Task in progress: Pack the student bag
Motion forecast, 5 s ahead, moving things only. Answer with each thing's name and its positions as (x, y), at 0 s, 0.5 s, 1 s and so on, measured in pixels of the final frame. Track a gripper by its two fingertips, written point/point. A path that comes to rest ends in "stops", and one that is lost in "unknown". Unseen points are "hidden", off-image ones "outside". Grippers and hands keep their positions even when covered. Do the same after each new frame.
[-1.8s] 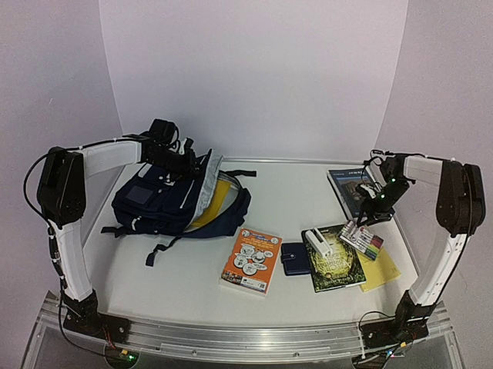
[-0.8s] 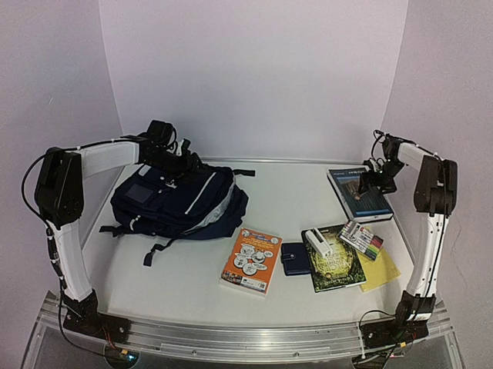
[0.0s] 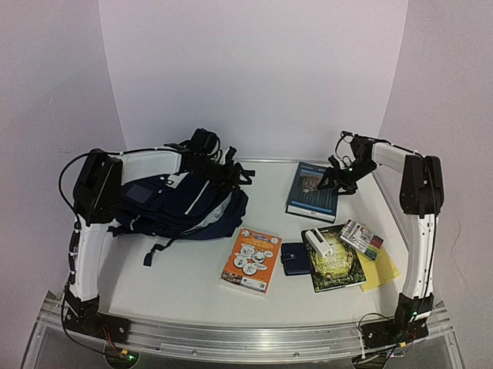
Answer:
blue Humor hardcover book: (313, 191) (306, 192) (296, 194) (286, 195) (282, 196) (278, 197) (278, 186) (279, 170) (271, 159) (279, 151) (285, 150)
left gripper: (251, 175)/(252, 183) (256, 176)/(249, 184) (260, 180)/(250, 187) (261, 185)/(252, 191) (260, 187)/(253, 193) (259, 188)/(255, 195) (262, 181)/(259, 186) (265, 168)/(261, 172) (255, 156)/(253, 160) (257, 149)/(253, 153) (246, 152)/(242, 156)
right gripper: (317, 188)/(333, 194) (314, 193)/(328, 200) (306, 197)/(320, 203) (297, 198)/(310, 204) (292, 198)/(305, 204) (288, 198)/(301, 205) (287, 188)/(302, 195) (292, 169)/(309, 177) (304, 147)/(315, 162) (298, 161)/(309, 177) (302, 160)/(311, 172)

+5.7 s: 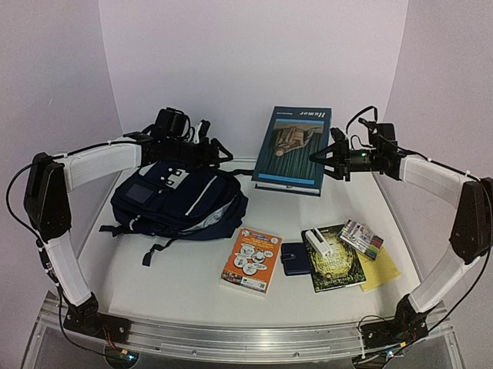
blue Humor hardcover book: (293, 150) (290, 162) (287, 175) (279, 187) (254, 203) (220, 207) (200, 200) (191, 201) (182, 202) (185, 203) (189, 204)
left gripper: (233, 157)/(226, 161) (230, 177)/(224, 180) (226, 198)/(222, 202) (221, 194)/(217, 197) (211, 174)/(208, 177) (207, 171)/(204, 174) (208, 173)/(205, 176) (209, 172)/(206, 175) (210, 171)/(207, 175) (205, 171)/(202, 174) (196, 170)/(193, 173)
right gripper: (309, 158)/(315, 165) (306, 169)/(312, 176) (303, 181)/(309, 188) (295, 193)/(302, 200) (271, 206)/(280, 212) (237, 204)/(244, 211) (216, 195)/(223, 204) (206, 197)/(213, 207) (196, 199)/(204, 210) (205, 200)/(215, 211) (215, 204)/(224, 211)

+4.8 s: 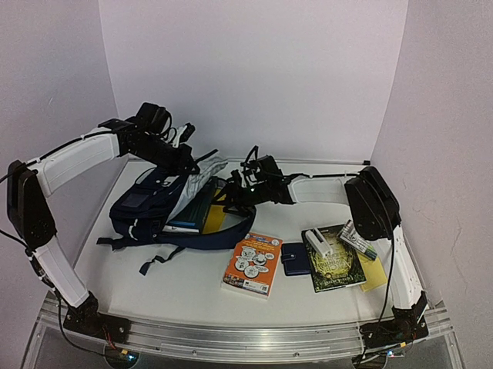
navy backpack: (179, 207) (177, 206) (178, 202) (184, 203) (190, 202) (192, 200) (189, 201) (186, 203) (188, 201) (194, 200) (201, 200)
blue Humor hardcover book: (189, 204) (189, 204) (186, 203) (192, 200) (197, 197) (201, 196) (199, 199) (198, 201) (195, 201) (197, 198) (206, 197)
navy wallet: (296, 258) (296, 258) (296, 258) (302, 261) (306, 264) stops
left gripper: (200, 170)/(196, 173) (190, 170)/(187, 173) (152, 168)/(149, 172) (144, 186)/(141, 191) (143, 201)/(139, 205) (155, 198)/(152, 201) (181, 180)/(178, 183) (207, 161)/(204, 165) (223, 153)/(220, 156) (233, 148)/(231, 151) (240, 144)/(238, 147)
right gripper: (213, 201)/(223, 210) (220, 208)/(225, 212) (223, 214)/(230, 219) (230, 210)/(236, 214) (237, 203)/(242, 206) (238, 197)/(244, 200) (229, 198)/(235, 203) (220, 200)/(226, 205) (215, 196)/(221, 202) (220, 190)/(225, 197) (225, 190)/(230, 196)

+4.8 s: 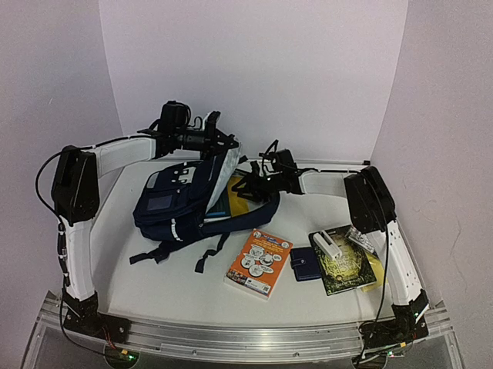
left gripper: (238, 143)/(236, 146) (245, 146)/(243, 149) (245, 147)/(243, 150) (245, 148)/(243, 151) (225, 156)/(221, 162) (204, 165)/(197, 174) (206, 179)/(196, 192) (235, 237)/(220, 244) (243, 280)/(230, 284) (244, 273)/(232, 277) (245, 267)/(233, 270)
right gripper: (232, 188)/(237, 194) (211, 193)/(216, 200) (213, 193)/(219, 200) (216, 193)/(221, 200) (226, 187)/(232, 196) (236, 180)/(244, 191) (253, 183)/(269, 191) (279, 227)/(300, 225) (276, 243)/(291, 240) (277, 247)/(294, 245) (279, 253)/(297, 251)

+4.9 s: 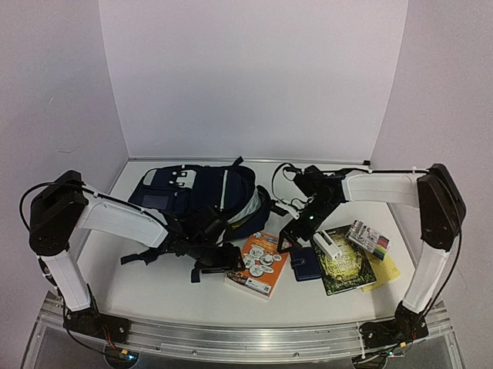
orange paperback book: (259, 264) (259, 264) (260, 264) (263, 264) (264, 262) (265, 261) (259, 259) (261, 238) (252, 199) (252, 186) (255, 179)
left gripper: (245, 268)/(233, 271) (246, 260)/(232, 264) (248, 260)/(233, 264) (248, 261)/(235, 265) (254, 259)/(241, 264) (262, 257)/(247, 263) (257, 255)/(246, 260) (252, 235)/(245, 241) (242, 201)/(237, 207) (237, 183)/(232, 192) (233, 168)/(227, 182)
right gripper: (278, 251)/(297, 249) (283, 269)/(301, 267) (281, 277)/(298, 276) (284, 280)/(300, 278) (285, 280)/(301, 279) (285, 280)/(301, 279) (277, 277)/(296, 275) (284, 213)/(312, 217) (282, 180)/(296, 189) (272, 171)/(282, 179) (260, 167)/(268, 171)

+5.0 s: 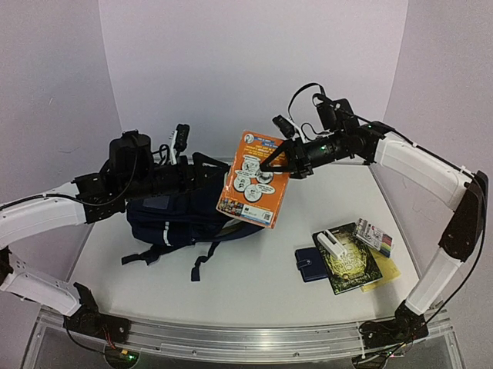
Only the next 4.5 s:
orange paperback book: (255, 179) (254, 188) (252, 196) (248, 193) (243, 183) (252, 178) (266, 174) (285, 157) (287, 153) (283, 153)
left gripper: (233, 168)/(227, 182) (241, 184)/(235, 193) (248, 198)/(242, 203) (241, 198)/(236, 202) (236, 188)/(232, 193) (243, 184)/(239, 188) (233, 169)/(227, 185) (230, 158)/(221, 186) (233, 150)/(225, 183) (240, 154)/(231, 186)
right gripper: (260, 167)/(268, 171) (260, 174)/(268, 179) (263, 176)/(271, 182) (285, 144)/(292, 158) (280, 154)/(280, 167) (270, 163)/(277, 168) (277, 162)/(282, 166) (292, 152)/(293, 159) (294, 153)/(295, 162) (288, 155)/(291, 165)

